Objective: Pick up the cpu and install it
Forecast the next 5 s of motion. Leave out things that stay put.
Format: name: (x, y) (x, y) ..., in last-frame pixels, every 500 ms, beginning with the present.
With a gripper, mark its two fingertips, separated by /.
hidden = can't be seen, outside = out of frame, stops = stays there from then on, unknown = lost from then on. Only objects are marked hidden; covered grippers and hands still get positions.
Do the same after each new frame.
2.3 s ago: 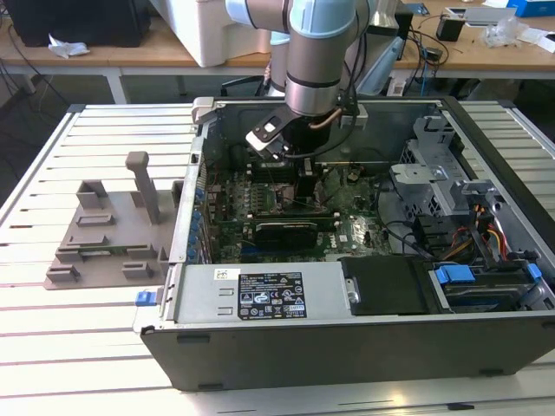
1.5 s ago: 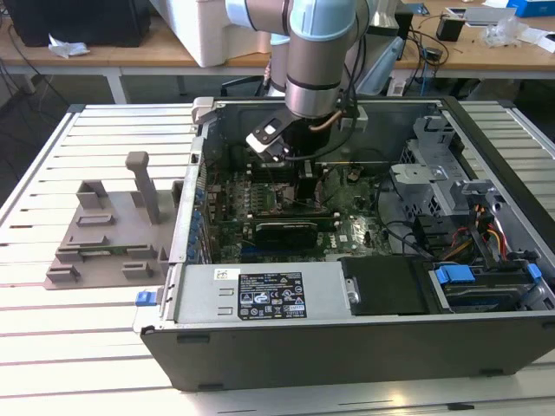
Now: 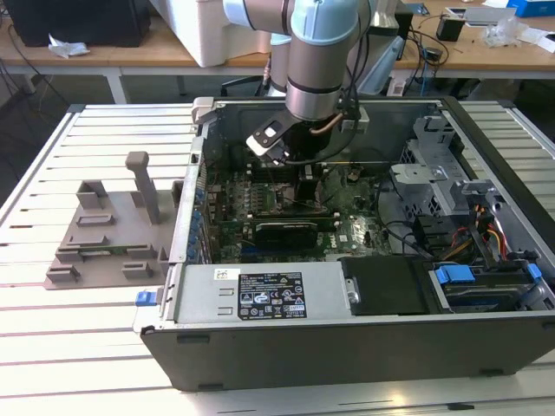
gripper: (299, 206)/(296, 186) (299, 203)/(296, 183) (299, 199)/(297, 186) (297, 195)/(297, 194) (296, 196)/(296, 196) (301, 197)/(301, 197) (303, 188)/(303, 188) (304, 182)/(304, 182) (305, 175)/(305, 175) (306, 166)/(306, 166) (307, 156)/(307, 156)

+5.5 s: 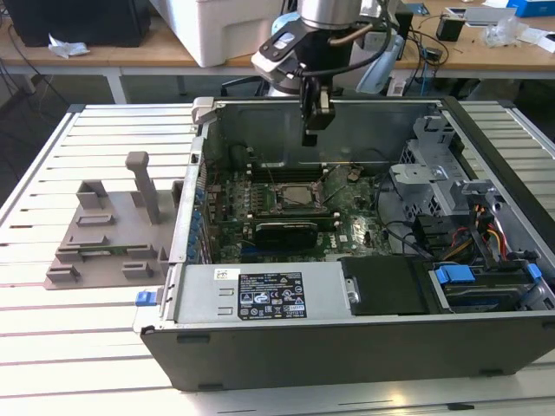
gripper: (308, 143)/(308, 143) (309, 133)/(309, 133) (310, 122)/(310, 122) (311, 113)/(311, 113) (311, 113)/(311, 113) (311, 113)/(311, 113) (319, 113)/(319, 113) (330, 116)/(330, 115) (345, 125)/(345, 124) (351, 134)/(351, 134) (357, 144)/(357, 144)

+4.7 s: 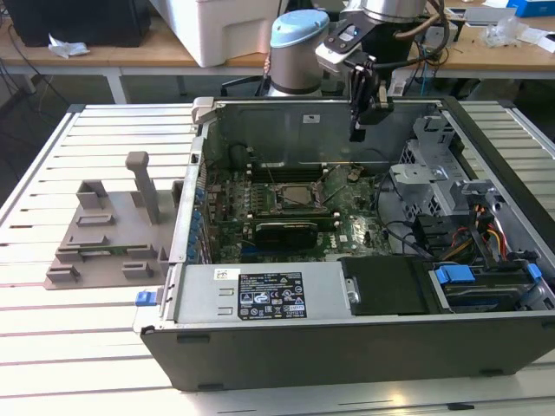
metal CPU socket cover: (331, 185) (331, 185) (331, 185) (331, 185) (331, 184) (327, 184) (324, 184) (321, 183) (318, 183) (316, 182) (307, 186)
gripper: (355, 140)/(355, 140) (358, 146)/(358, 146) (360, 152)/(360, 152) (363, 159)/(363, 158) (361, 165)/(361, 165) (358, 171)/(358, 171) (347, 177)/(347, 177) (339, 177)/(339, 177) (335, 177)/(334, 177) (329, 178)/(329, 177) (323, 178)/(323, 178)

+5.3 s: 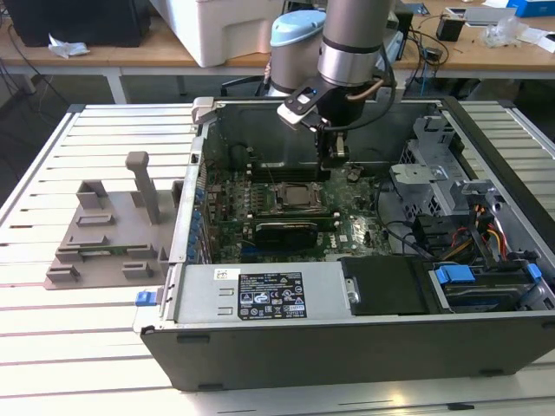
gripper: (322, 178)/(321, 178) (313, 180)/(313, 180) (293, 187)/(293, 186) (283, 193)/(283, 192) (282, 196)/(282, 196) (281, 197)/(281, 197) (289, 195)/(289, 195) (292, 191)/(292, 191) (293, 182)/(293, 182) (294, 168)/(294, 168) (295, 164)/(295, 164)

